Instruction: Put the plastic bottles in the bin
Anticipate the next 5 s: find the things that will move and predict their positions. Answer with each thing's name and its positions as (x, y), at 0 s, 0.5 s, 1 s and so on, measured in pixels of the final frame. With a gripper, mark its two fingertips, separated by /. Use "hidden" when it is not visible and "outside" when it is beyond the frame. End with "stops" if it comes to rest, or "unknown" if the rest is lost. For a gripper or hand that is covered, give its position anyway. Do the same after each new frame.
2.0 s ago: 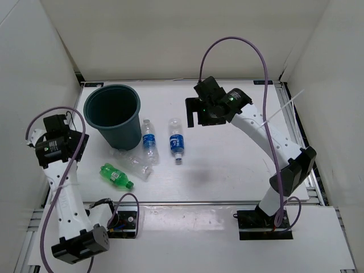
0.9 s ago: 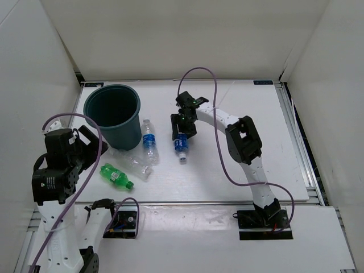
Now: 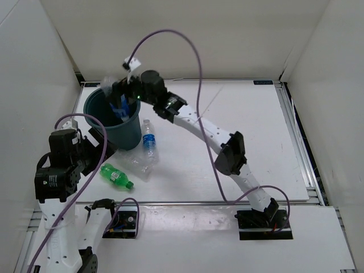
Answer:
clear bottle with dark blue label: (115, 100) (113, 118) (112, 121) stops
clear bottle with light blue label: (149, 142) (149, 142) (149, 142) (149, 142) (150, 140) (159, 126) (131, 75) (113, 108) (111, 113) stops
green plastic bottle: (116, 176) (116, 176) (116, 176) (116, 176) (116, 176) (116, 176) (116, 176) (116, 176) (116, 176) (115, 178) (114, 157)
robot's left gripper: (100, 160)/(116, 147) (103, 170)/(118, 154) (102, 173)/(115, 157) (101, 175)/(115, 159) (99, 179)/(114, 163) (101, 182)/(116, 166) (105, 186)/(122, 172) (109, 187)/(125, 174) (113, 191)/(125, 174) (117, 188)/(122, 179) (111, 165)/(113, 157)
robot's right gripper: (106, 97)/(120, 87) (143, 78)/(164, 72) (156, 132)/(168, 136) (146, 132)/(157, 138) (145, 140)/(152, 144) (162, 124)/(168, 127) (128, 74)/(135, 73) (130, 103)/(148, 95) (143, 103)/(162, 93) (152, 118)/(170, 107) (161, 122)/(179, 112)

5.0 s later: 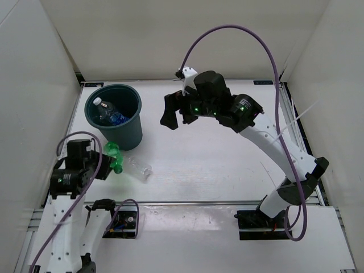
clear bottle with light blue label: (111, 113) (111, 114) (110, 120) (111, 122) (111, 122) stops
green plastic bottle: (114, 156) (121, 181) (121, 180) (123, 178) (123, 181) (117, 166) (111, 118) (119, 112) (123, 118) stops
clear unlabeled bottle: (132, 164) (136, 159) (137, 156) (138, 156) (138, 156) (138, 156) (138, 156) (138, 156) (138, 156) (137, 157) (137, 161)
robot's left gripper: (111, 167)/(114, 159) (101, 135)/(104, 127) (113, 168)/(119, 151) (125, 189)/(123, 170) (129, 187)/(126, 171) (126, 183)/(124, 169) (104, 111)/(106, 95) (91, 97)/(100, 76) (74, 142)/(88, 122) (76, 142)/(93, 125) (75, 146)/(93, 129)
robot's right gripper: (161, 122)/(179, 112) (164, 124)/(182, 114) (175, 127)/(193, 119) (171, 128)/(189, 120) (173, 129)/(190, 121) (175, 128)/(193, 120) (173, 128)/(191, 122) (170, 148)/(183, 139) (147, 159)/(154, 141) (130, 152)/(136, 135) (144, 173)/(150, 157)

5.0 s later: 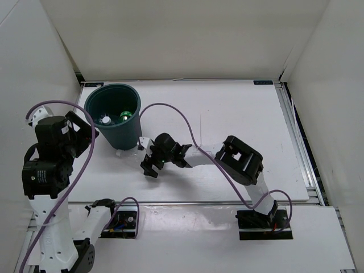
clear unlabeled bottle: (136, 160) (138, 165) (140, 167) (139, 146) (118, 101) (117, 96) (120, 98) (111, 89) (99, 94) (111, 105) (111, 105)
robot's left gripper: (75, 146)/(93, 129) (74, 150)/(91, 132) (73, 157)/(87, 138) (71, 165)/(82, 144) (73, 164)/(84, 144) (70, 162)/(83, 141) (71, 161)/(84, 141) (70, 160)/(84, 140) (75, 151)/(93, 134) (80, 161)/(95, 143) (80, 163)/(94, 145)
robot's right gripper: (144, 173)/(150, 157) (145, 174)/(150, 160) (153, 179)/(158, 169) (163, 172)/(168, 159) (133, 117)/(142, 105) (129, 111)/(138, 101) (133, 113)/(142, 103) (123, 105)/(132, 95) (108, 111)/(119, 98) (137, 102)/(157, 93) (183, 112)/(201, 110)

